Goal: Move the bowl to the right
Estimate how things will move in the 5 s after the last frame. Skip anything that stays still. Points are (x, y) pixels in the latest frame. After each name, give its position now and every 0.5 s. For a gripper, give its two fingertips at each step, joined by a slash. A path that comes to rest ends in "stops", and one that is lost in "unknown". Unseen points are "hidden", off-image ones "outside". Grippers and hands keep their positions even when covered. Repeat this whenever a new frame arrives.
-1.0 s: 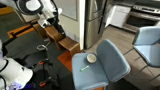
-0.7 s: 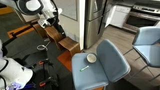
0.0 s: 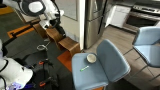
cream bowl: (92, 58) (92, 58) (92, 58) (92, 58) (92, 58) (92, 58) hidden hidden hidden hidden (89, 68)
gripper: (65, 37)/(61, 34) (75, 47)/(71, 42) (83, 55)/(82, 49) (85, 59)/(85, 53) (87, 62)/(88, 56) (88, 63)/(89, 57) (88, 63)/(89, 59) (90, 61)/(90, 60) (89, 63)/(90, 62) (87, 68)/(88, 68) (85, 73)/(86, 72)

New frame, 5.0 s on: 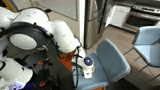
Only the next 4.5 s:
cream bowl: (89, 68) (90, 72) (90, 75) (90, 77) stops
gripper: (85, 73)/(86, 72) (85, 77)/(86, 76) (85, 80)/(86, 80) (85, 81)/(86, 80) (85, 81)/(85, 81) (84, 82)/(87, 79) (82, 84)/(87, 78) (84, 77)/(88, 70) (84, 65)/(84, 59) unknown

